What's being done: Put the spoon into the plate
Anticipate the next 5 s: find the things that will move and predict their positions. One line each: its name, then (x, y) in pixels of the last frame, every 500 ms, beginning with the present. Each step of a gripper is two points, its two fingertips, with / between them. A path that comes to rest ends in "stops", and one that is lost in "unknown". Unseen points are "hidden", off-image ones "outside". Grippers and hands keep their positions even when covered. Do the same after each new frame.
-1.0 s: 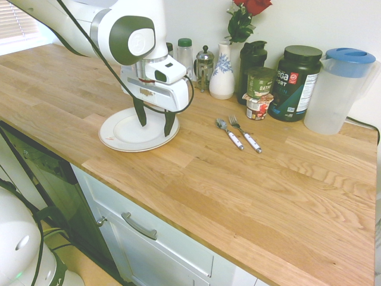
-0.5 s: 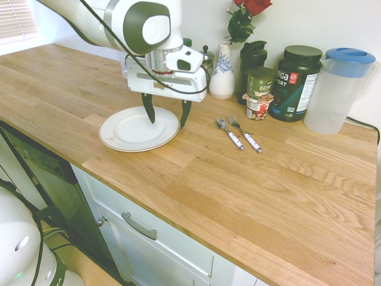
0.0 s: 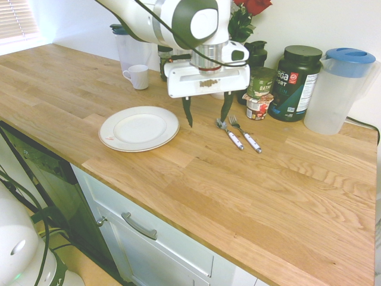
spoon with white handle: (230, 133) (230, 133) (230, 133) (230, 134) (227, 135) (224, 136) (218, 124) (198, 101) (148, 108) (131, 115) (130, 118)
robot gripper: (191, 127)/(222, 123) (217, 139)/(243, 131) (216, 145)/(242, 138) (215, 148)/(239, 142) (218, 146)/(233, 142) (222, 145)/(229, 143) (218, 134)/(224, 132) (194, 112)/(199, 112) (140, 115)/(145, 116) (123, 121)/(127, 122) (122, 122)/(127, 124)

